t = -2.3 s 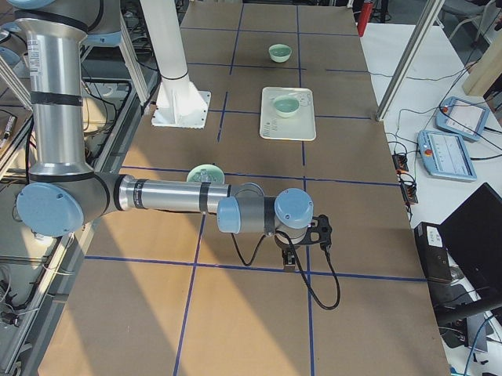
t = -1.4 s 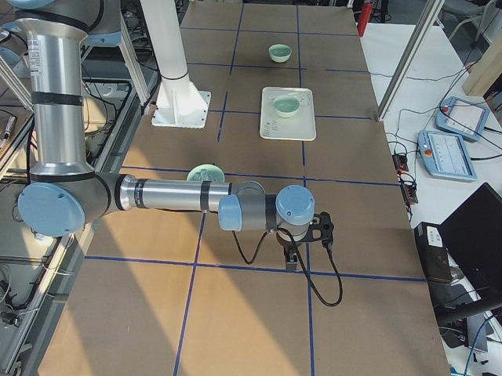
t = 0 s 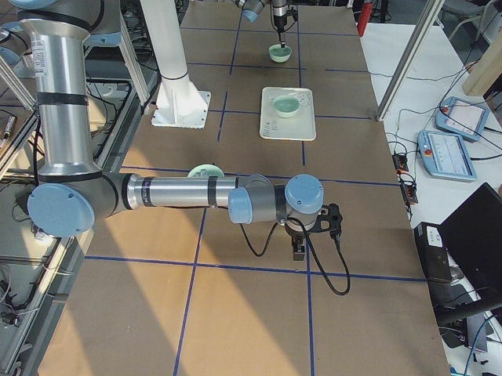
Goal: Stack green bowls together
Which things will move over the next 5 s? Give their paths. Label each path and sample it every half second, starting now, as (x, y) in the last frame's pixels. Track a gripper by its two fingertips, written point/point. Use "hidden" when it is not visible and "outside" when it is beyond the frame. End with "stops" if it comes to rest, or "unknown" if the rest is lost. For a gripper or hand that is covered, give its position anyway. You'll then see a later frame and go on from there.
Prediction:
small green bowl: (280, 53) (280, 53) (282, 51) (286, 48) (290, 45) (294, 45) (297, 49) (294, 60) (291, 74) (289, 85) (287, 95)
robot's left gripper: (279, 42)/(280, 48) (278, 46)/(279, 52) (278, 50)/(279, 50) (278, 45)/(278, 45) (284, 41)/(285, 42) (289, 42)/(290, 42) (291, 43)/(291, 43) (287, 57)/(287, 57) (281, 76)/(281, 76) (281, 87)/(282, 87) (279, 92)/(280, 92)
robot's right gripper: (296, 225)/(297, 253) (299, 214)/(298, 241) (299, 203)/(298, 229) (301, 195)/(301, 220) (295, 204)/(295, 226) (287, 216)/(287, 237) (285, 221)/(285, 235) (285, 220)/(285, 221) (290, 212)/(290, 213) (295, 204)/(295, 205) (296, 200)/(296, 201)

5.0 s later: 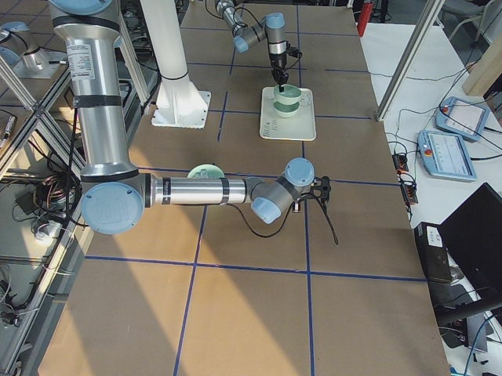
small green bowl: hidden hidden hidden hidden hidden hidden (292, 87) (290, 91) (289, 96) (287, 100) (287, 100)
robot's left gripper: (279, 91)/(280, 92) (276, 91)/(280, 93) (279, 82)/(287, 85) (292, 63)/(298, 67) (303, 40)/(307, 45) (308, 23)/(310, 30) (309, 17)/(310, 24) (309, 17)/(311, 24) (309, 17)/(311, 24) (308, 17)/(310, 24) (306, 12)/(306, 19)
robot's right gripper: (296, 200)/(296, 201) (297, 199)/(297, 200) (302, 184)/(302, 185) (311, 142)/(311, 144) (309, 113)/(309, 114) (297, 98)/(297, 99) (288, 100)/(288, 101) (286, 102)/(286, 102) (288, 98)/(287, 107) (294, 98)/(293, 114) (300, 117)/(301, 135)

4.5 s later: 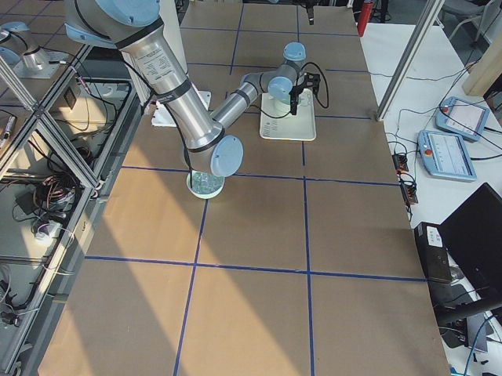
robot's left gripper: (308, 17)/(309, 24) (305, 11)/(305, 18) (298, 1)/(296, 8) outside outside outside stops
robot's right gripper: (295, 99)/(293, 115) (300, 119)/(301, 136) (296, 161)/(301, 181) (294, 211)/(302, 234) (289, 228)/(297, 254) (289, 230)/(295, 257) (287, 231)/(290, 259) stops

